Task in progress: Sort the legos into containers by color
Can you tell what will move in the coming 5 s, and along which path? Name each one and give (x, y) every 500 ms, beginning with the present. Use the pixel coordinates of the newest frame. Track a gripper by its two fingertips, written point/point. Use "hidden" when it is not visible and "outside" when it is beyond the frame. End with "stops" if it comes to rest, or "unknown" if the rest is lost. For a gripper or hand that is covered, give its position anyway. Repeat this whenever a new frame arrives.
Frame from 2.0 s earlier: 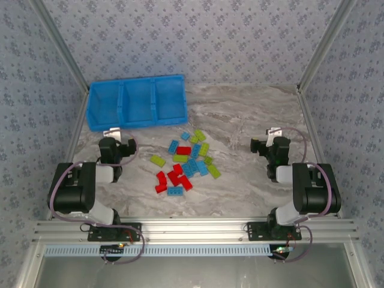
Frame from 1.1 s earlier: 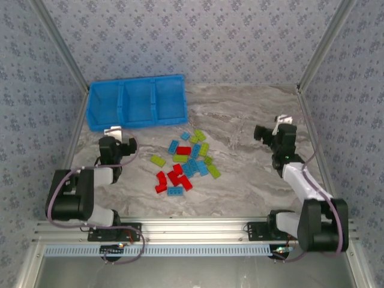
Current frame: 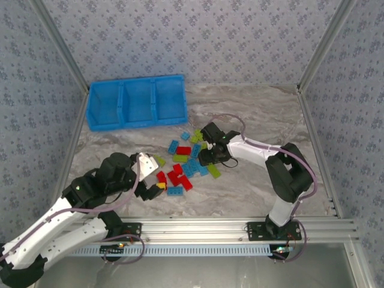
long blue lego brick: (173, 146) (173, 146) (173, 146) (173, 146) (173, 146) (173, 146) (173, 147) (170, 143) (166, 137) hidden hidden
robot's left gripper: (150, 162)/(164, 183) (152, 167)/(164, 189) (138, 154)/(157, 170) (123, 147)/(146, 156) (122, 146)/(145, 155) (135, 144)/(155, 146) (163, 141)/(178, 141) (168, 143)/(176, 143) (157, 121)/(164, 121) (132, 105)/(139, 103) (132, 108)/(145, 103)
robot's right gripper: (204, 161)/(216, 158) (207, 161)/(214, 159) (195, 128)/(201, 127) (166, 106)/(171, 104) (164, 102)/(172, 99) (191, 124)/(205, 118) (211, 166)/(231, 157) (211, 165)/(232, 158) (211, 161)/(233, 155) (211, 160)/(232, 154) (210, 158)/(232, 153)

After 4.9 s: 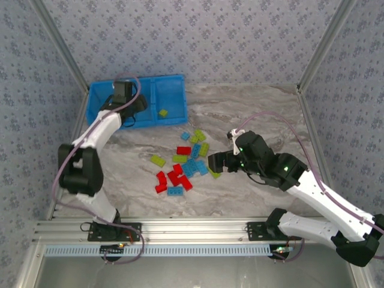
small red lego brick: (161, 175) (161, 175) hidden hidden hidden hidden (112, 121) stops
robot's left gripper: (130, 106)/(142, 102) (148, 160)/(162, 156) (151, 179)/(166, 170) (156, 178)/(162, 174) (136, 150)/(142, 146) (101, 112)/(106, 107) (102, 116)/(108, 107) (133, 108)/(144, 103) (153, 151)/(169, 165) (156, 153)/(170, 171) (147, 150)/(164, 165)
robot's right gripper: (211, 159)/(233, 154) (202, 159)/(224, 154) (201, 158)/(222, 153) (201, 158)/(223, 153) (199, 159)/(221, 153) (200, 158)/(222, 153) (206, 157)/(228, 152) (208, 155)/(230, 152) (208, 166)/(223, 162) (211, 178)/(221, 174) (208, 158)/(214, 156)

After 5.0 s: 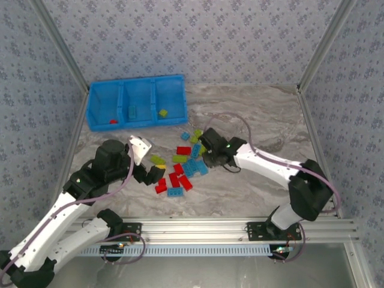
small blue lego brick: (185, 136) (185, 136) (185, 136) (185, 136) (185, 136) hidden hidden hidden hidden hidden (147, 99)
robot's left gripper: (147, 150)/(164, 166) (125, 142)/(148, 150) (122, 142)/(145, 149) (136, 140)/(157, 139) (171, 132)/(190, 130) (177, 135)/(191, 133) (176, 137)/(183, 136) (164, 126)/(171, 125) (130, 97)/(139, 93) (132, 109)/(145, 103) (144, 162)/(157, 153)
robot's right gripper: (209, 159)/(214, 157) (168, 108)/(173, 106) (167, 108)/(176, 105) (180, 114)/(194, 109) (215, 154)/(235, 146) (222, 157)/(243, 151) (221, 158)/(242, 153) (215, 157)/(236, 151) (215, 157)/(235, 151) (214, 156)/(236, 151) (203, 158)/(224, 152)

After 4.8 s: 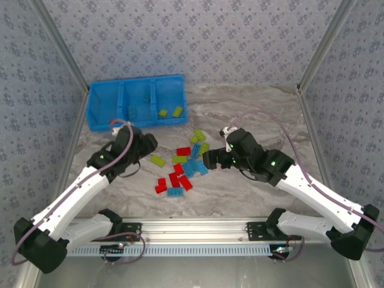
long green lego brick: (158, 160) hidden hidden hidden hidden (166, 100) stops
robot's left gripper: (139, 148)/(152, 140) (148, 170)/(165, 158) (152, 164)/(161, 159) (154, 149)/(159, 147) (165, 99)/(170, 98) (164, 98)/(175, 95) (154, 155)/(166, 154) (154, 178)/(169, 176) (158, 181)/(166, 180) (145, 151)/(152, 149) (100, 107)/(104, 102)
robot's right gripper: (206, 156)/(228, 150) (203, 160)/(224, 154) (205, 159)/(227, 153) (205, 160)/(227, 154) (205, 159)/(227, 153) (207, 147)/(230, 142) (204, 144)/(226, 140) (202, 145)/(224, 142) (203, 146)/(225, 142) (193, 154)/(213, 148) (189, 159)/(209, 150)

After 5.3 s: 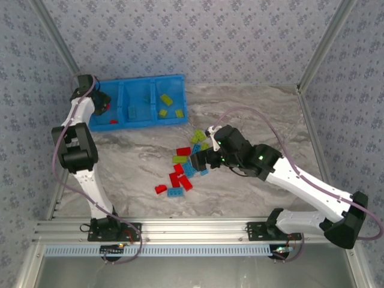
small red lego brick: (107, 106) (116, 110) stops
long green lego brick: (203, 149) (203, 149) (203, 149) (203, 150) (204, 150) (204, 152) hidden hidden (170, 114) stops
robot's left gripper: (102, 108)/(106, 101) (101, 108)/(107, 98) (144, 140)/(160, 141) (154, 155)/(173, 167) (150, 154)/(168, 168) (143, 155)/(162, 169) (124, 148)/(147, 157) (122, 147)/(145, 155) (123, 147)/(146, 155) (140, 147)/(162, 146) (166, 152)/(186, 151)
robot's right gripper: (194, 158)/(215, 150) (203, 151)/(225, 148) (203, 146)/(220, 150) (204, 142)/(213, 146) (202, 144)/(211, 148) (206, 147)/(212, 149) (182, 109)/(189, 109) (166, 95)/(174, 93) (170, 88)/(179, 85) (202, 137)/(219, 130) (214, 161)/(234, 155)

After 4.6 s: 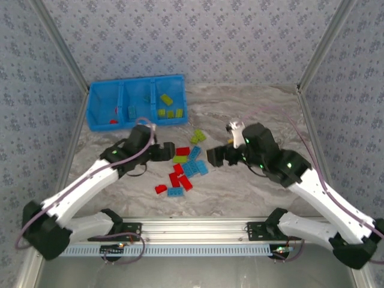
long blue lego brick: (194, 153) (194, 153) (194, 153) (195, 154) (195, 155) hidden (143, 110) hidden (143, 110) stops
long red lego brick: (182, 151) (182, 151) (182, 151) (181, 152) (179, 151) (178, 148) (178, 148) (178, 148) (178, 148) (178, 148) (149, 125)
robot's left gripper: (150, 149)/(171, 148) (171, 151)/(190, 151) (189, 147)/(200, 150) (193, 150)/(201, 152) (193, 151)/(199, 153) (141, 102)/(147, 100) (133, 102)/(146, 97) (169, 133)/(183, 129) (174, 145)/(183, 143) (175, 147)/(181, 146) (141, 113)/(146, 111)
robot's right gripper: (208, 151)/(228, 143) (213, 161)/(234, 155) (215, 159)/(237, 155) (218, 159)/(240, 155) (217, 160)/(238, 157) (214, 159)/(234, 155) (219, 160)/(239, 157) (215, 161)/(235, 158) (219, 161)/(239, 159) (219, 161)/(239, 160) (207, 164)/(226, 159)

